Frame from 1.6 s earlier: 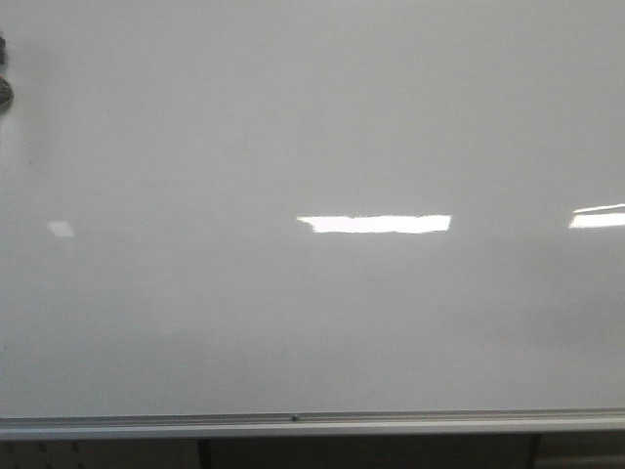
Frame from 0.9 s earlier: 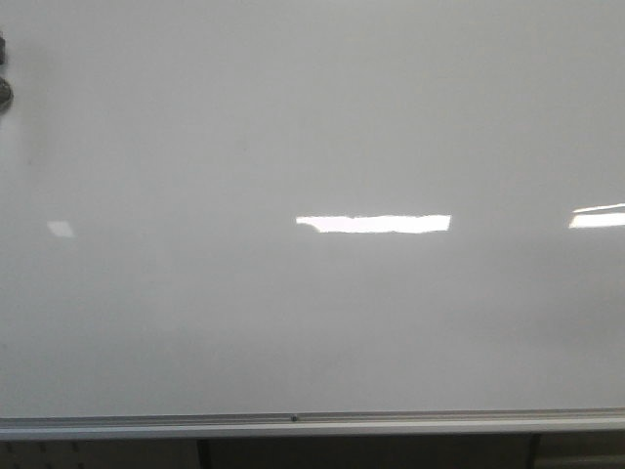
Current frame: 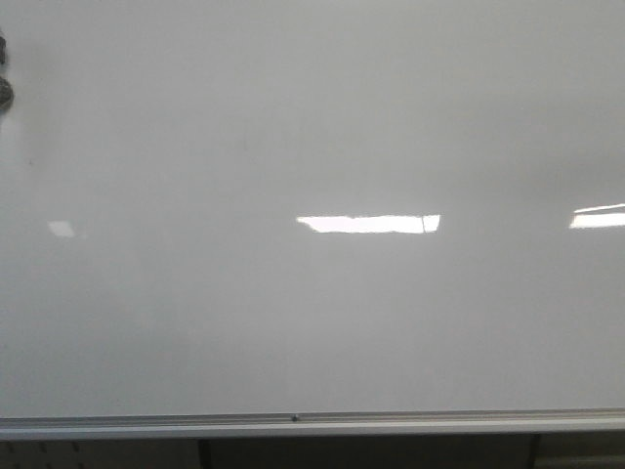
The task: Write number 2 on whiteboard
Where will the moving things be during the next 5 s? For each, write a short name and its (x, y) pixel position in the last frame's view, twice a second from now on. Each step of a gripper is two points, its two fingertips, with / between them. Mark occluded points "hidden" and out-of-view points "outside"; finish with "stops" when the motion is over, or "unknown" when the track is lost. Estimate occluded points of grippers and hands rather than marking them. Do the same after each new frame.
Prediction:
black and white marker with taped magnet: (1, 92) (1, 92) (1, 92) (1, 92) (1, 92) (1, 92) (1, 92) (1, 89) (2, 80) hidden (77, 17)
left gripper: outside outside outside outside outside outside outside (15, 130)/(20, 87) (0, 129)/(18, 89) outside outside

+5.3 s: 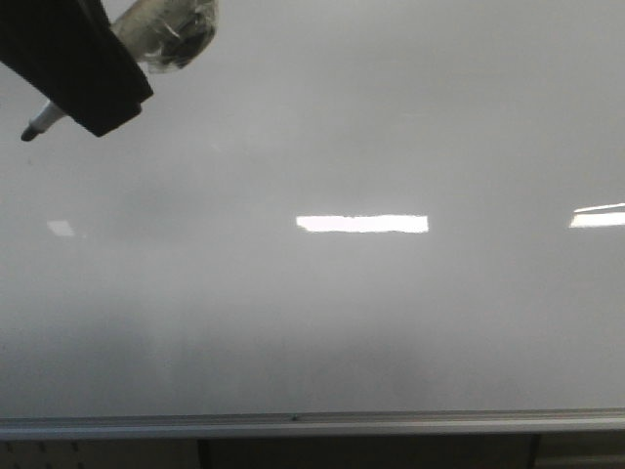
black and white marker with taped magnet: (152, 27) (168, 29) (166, 29) (172, 29) (462, 4) (589, 12) (562, 35) (553, 39) (549, 40) (511, 123) (580, 125)
left gripper: (121, 121)/(139, 94) (133, 125)/(151, 98) (131, 127)/(149, 100) (119, 117)/(140, 83) outside outside outside outside outside outside outside
right gripper: outside (271, 4)/(244, 0) (254, 10)/(228, 0) (257, 10)/(232, 0) outside outside (592, 53)/(582, 27) (581, 55)/(570, 21) (567, 58)/(555, 13) (529, 156)/(514, 92) (598, 166)/(576, 100)

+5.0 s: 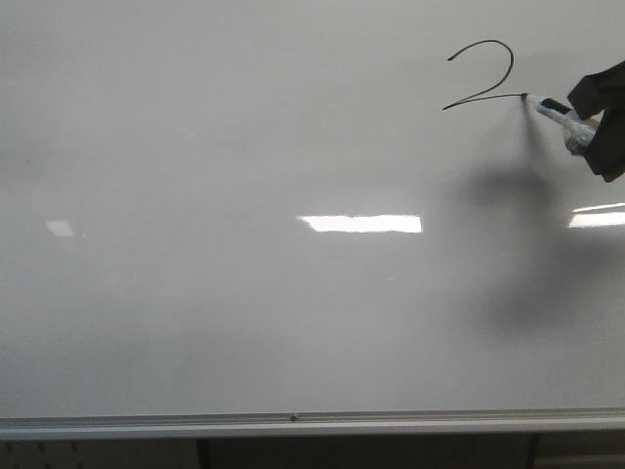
black and white marker with taped magnet: (580, 125) (532, 88) (498, 121) (481, 133) (476, 127) (246, 50) hidden hidden (19, 55) (25, 92) (24, 104)
left gripper: outside outside (387, 182)/(420, 139) (400, 185)/(428, 148) (406, 185)/(432, 152) outside outside outside (18, 91)/(27, 53) (38, 127)/(49, 97) (21, 130)/(22, 96)
right gripper: (598, 166)/(576, 100) (589, 135)/(602, 82) (581, 174)/(583, 107) (575, 187)/(573, 115) (585, 187)/(565, 106) outside outside outside outside outside outside

